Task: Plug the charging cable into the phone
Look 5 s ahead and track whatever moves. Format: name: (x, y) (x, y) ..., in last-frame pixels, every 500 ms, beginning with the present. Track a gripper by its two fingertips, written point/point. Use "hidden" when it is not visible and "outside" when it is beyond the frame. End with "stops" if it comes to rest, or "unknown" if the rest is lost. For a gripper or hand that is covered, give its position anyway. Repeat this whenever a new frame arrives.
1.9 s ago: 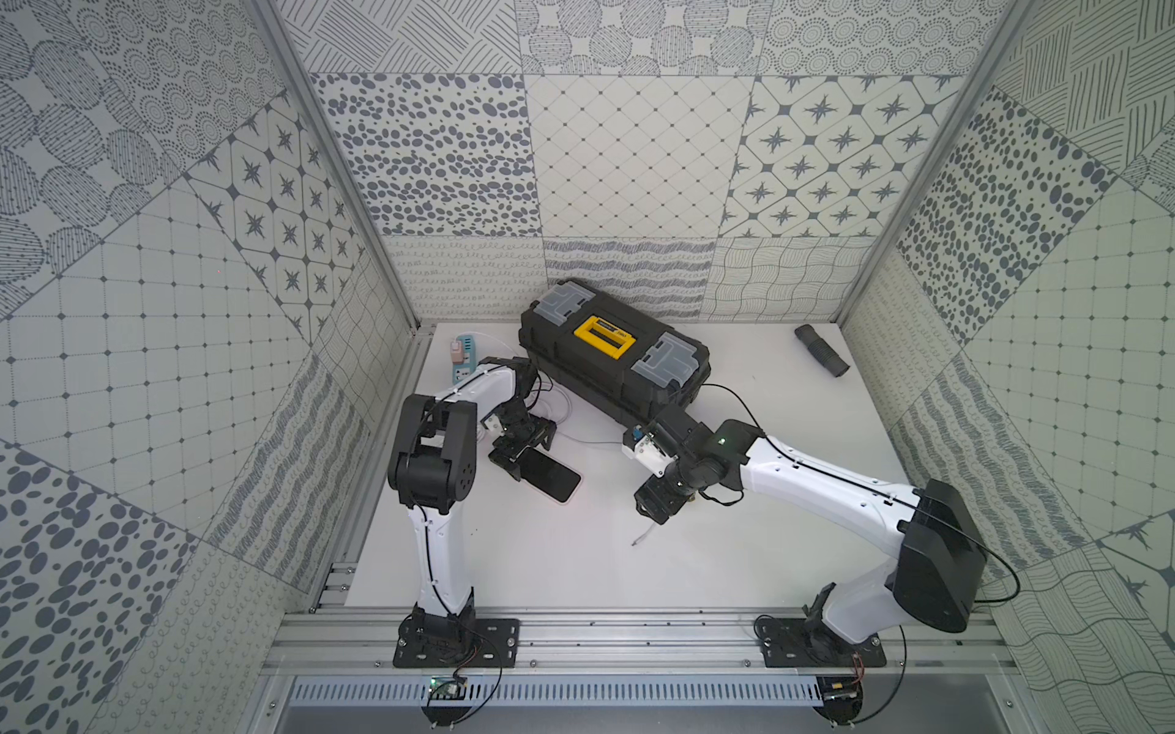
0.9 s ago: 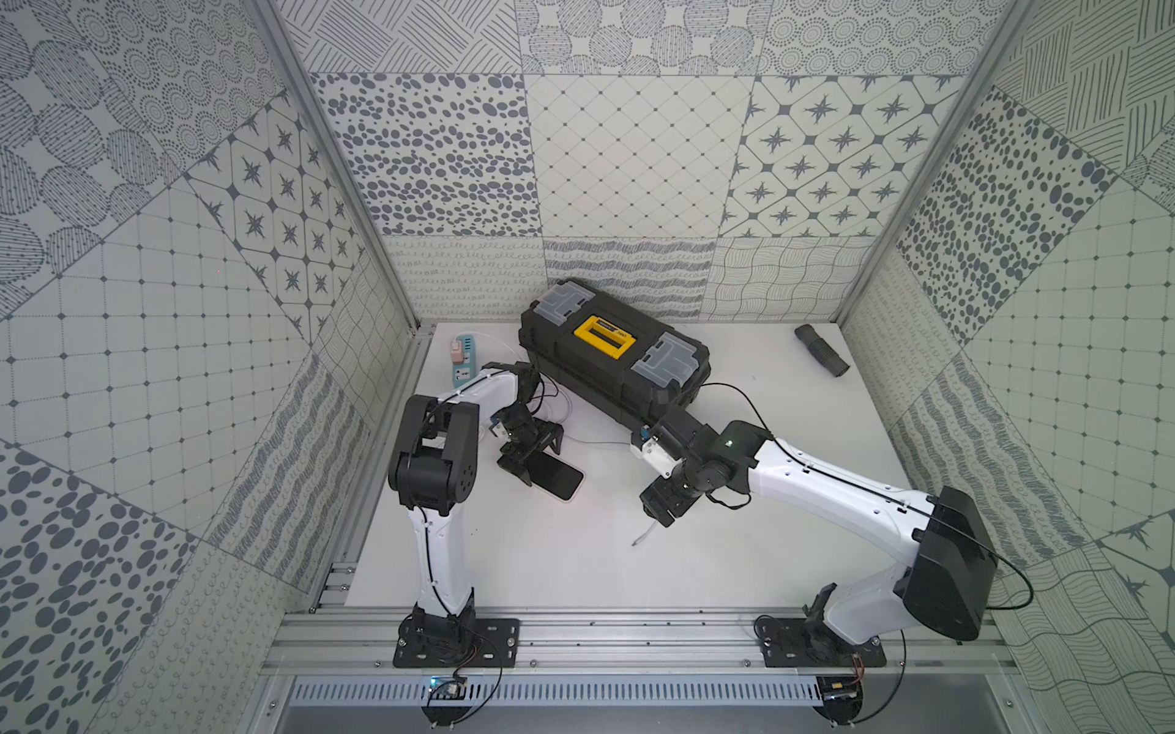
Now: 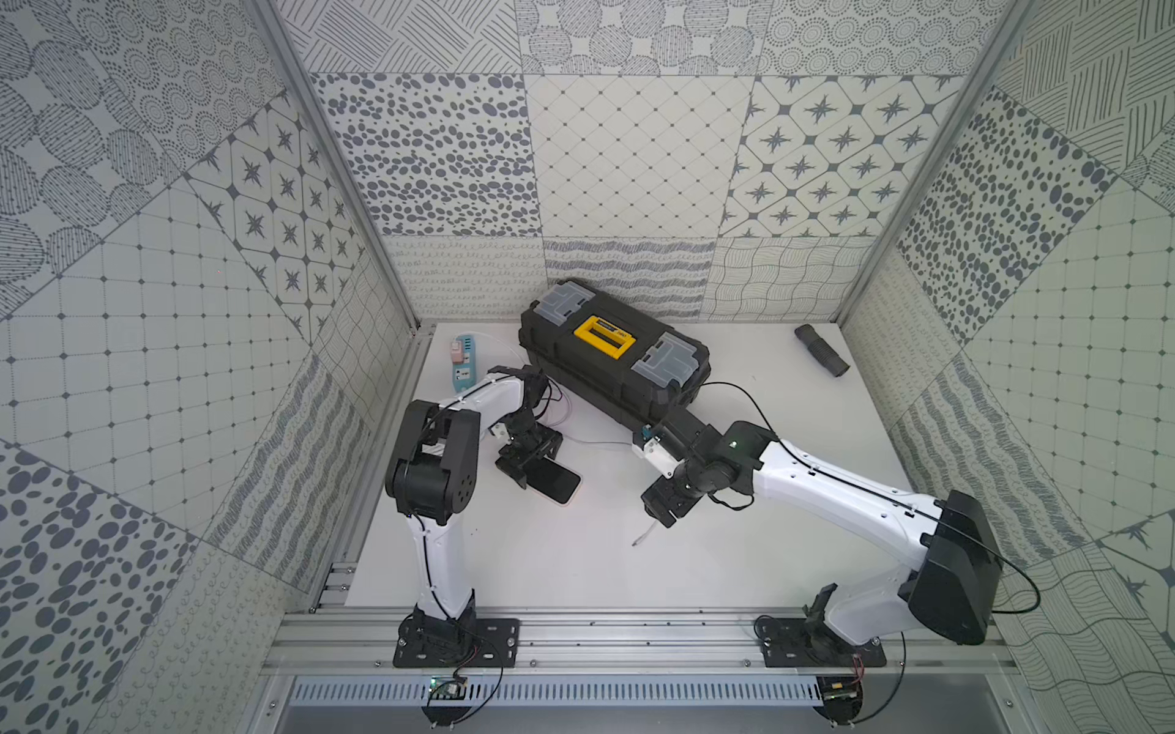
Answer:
robot's right gripper: (648, 512)/(678, 482) (652, 507)/(684, 475) (653, 506)/(685, 472) (656, 504)/(689, 470) (657, 505)/(689, 471) (658, 505)/(691, 471) (657, 505)/(689, 471) (647, 517)/(680, 487) (644, 533)/(678, 505) (634, 550)/(658, 512) (660, 560)/(668, 517)

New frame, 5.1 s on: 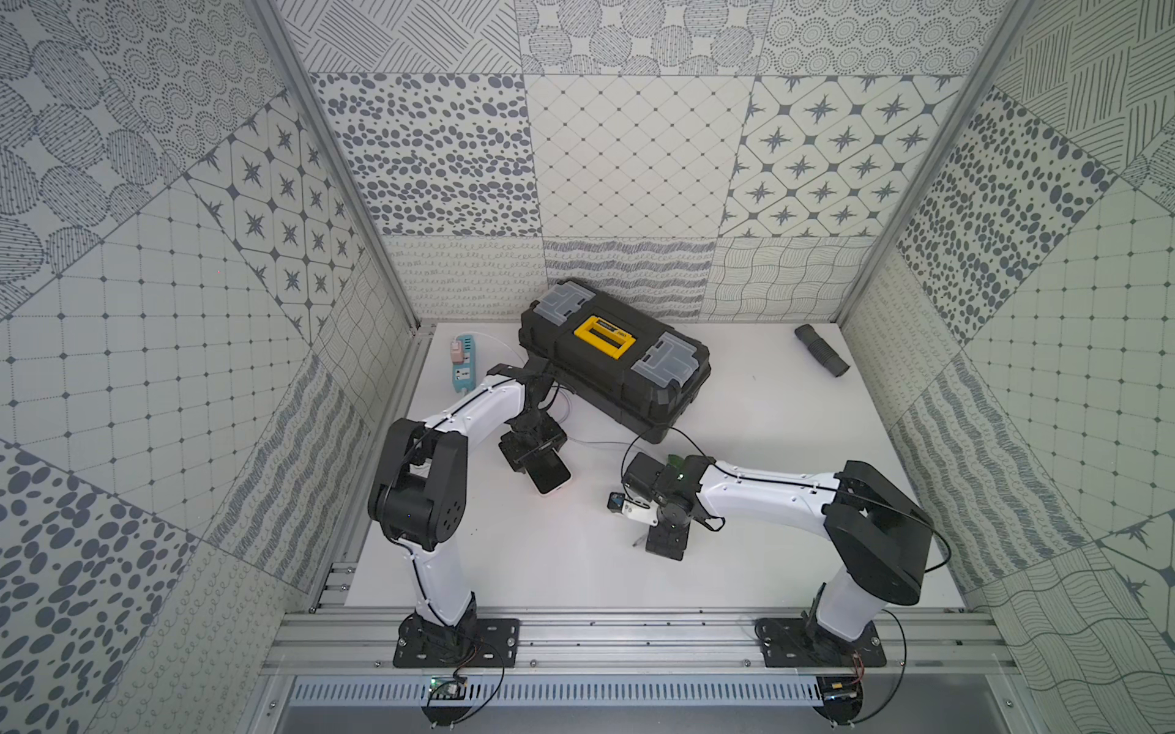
robot's right gripper: (660, 552)/(667, 511) (650, 540)/(655, 503) (633, 536)/(636, 510) (620, 528)/(620, 525) (615, 511)/(622, 494) (618, 543)/(622, 511) (608, 536)/(610, 518) (604, 523)/(605, 519) (609, 524)/(615, 495) (623, 531)/(626, 506) (611, 518)/(611, 515)

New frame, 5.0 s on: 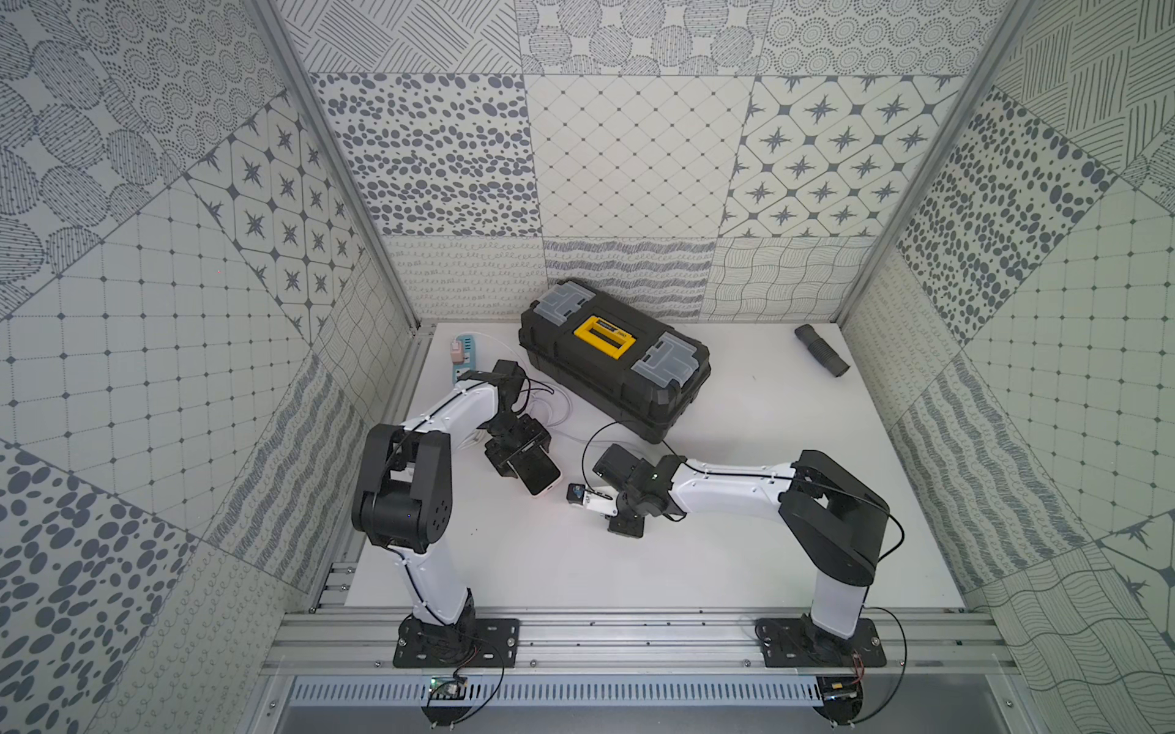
black smartphone: (532, 466) (534, 459) (541, 451) (548, 443) (552, 446) (553, 446) (555, 446) (556, 447) (556, 447) (557, 443) (562, 438)
robot's left gripper: (518, 475)/(546, 453) (521, 469)/(548, 447) (527, 456)/(552, 431) (535, 452)/(559, 426) (536, 456)/(560, 429) (540, 455)/(563, 428) (541, 454)/(565, 427) (542, 453)/(565, 426) (543, 456)/(565, 429) (539, 448)/(561, 421) (544, 440)/(568, 414)
robot's right gripper: (611, 518)/(611, 515) (593, 486)/(594, 484) (586, 495)/(587, 494) (578, 485)/(579, 485) (579, 479)/(580, 478) (581, 476)/(583, 475) (584, 472)/(585, 472) (583, 472)/(585, 471) (584, 474)/(586, 473) (584, 468)/(585, 468) (589, 461)/(591, 461)

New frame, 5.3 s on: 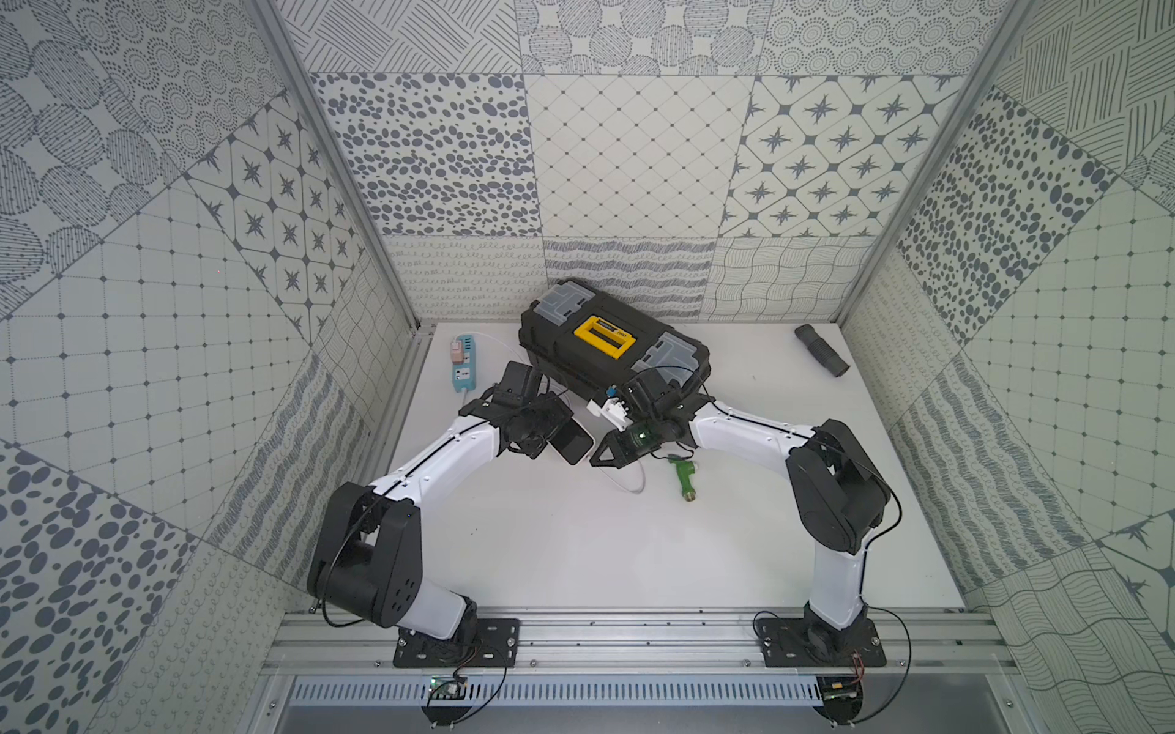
black smartphone: (566, 435) (567, 431) (569, 429) (569, 424) (573, 420) (575, 418) (576, 413) (578, 410) stops
robot's left gripper: (548, 440)/(571, 414) (549, 436)/(574, 411) (552, 434)/(576, 410) (552, 430)/(574, 405) (555, 423)/(579, 400) (559, 420)/(583, 398) (561, 415)/(586, 394) (564, 411)/(589, 391) (566, 407)/(592, 387) stops
robot's right gripper: (592, 461)/(594, 461) (592, 459)/(593, 458) (594, 455)/(596, 455) (593, 450)/(595, 449) (593, 447)/(595, 447) (595, 446)/(597, 445) (598, 441)/(599, 440) (598, 439)/(600, 438) (598, 436)/(600, 436) stops

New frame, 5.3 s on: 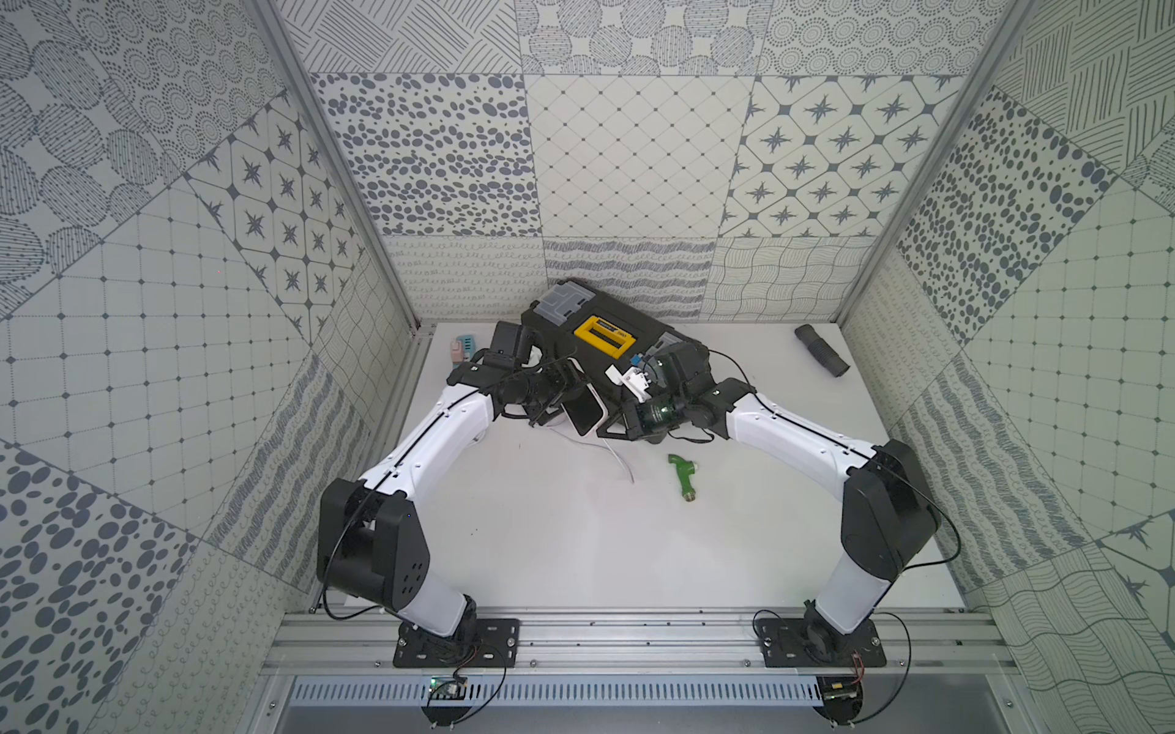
black smartphone: (580, 404) (569, 424) (557, 444) (545, 464) stops
robot's left gripper: (567, 408)/(590, 383) (559, 437)/(585, 412) (531, 463)/(559, 438) (528, 472)/(555, 449) (528, 479)/(555, 457) (525, 480)/(559, 453) (515, 459)/(552, 431) (480, 442)/(524, 420) (464, 438)/(512, 426) (452, 445)/(500, 435) (466, 446)/(510, 444)
robot's right gripper: (599, 431)/(600, 431) (592, 399)/(615, 394) (625, 381)/(653, 373) (656, 380)/(688, 374) (686, 368)/(720, 370) (722, 366)/(760, 378) (741, 359)/(781, 375) (754, 390)/(795, 401) (750, 400)/(789, 405) (758, 421)/(796, 424) (749, 414)/(787, 413)

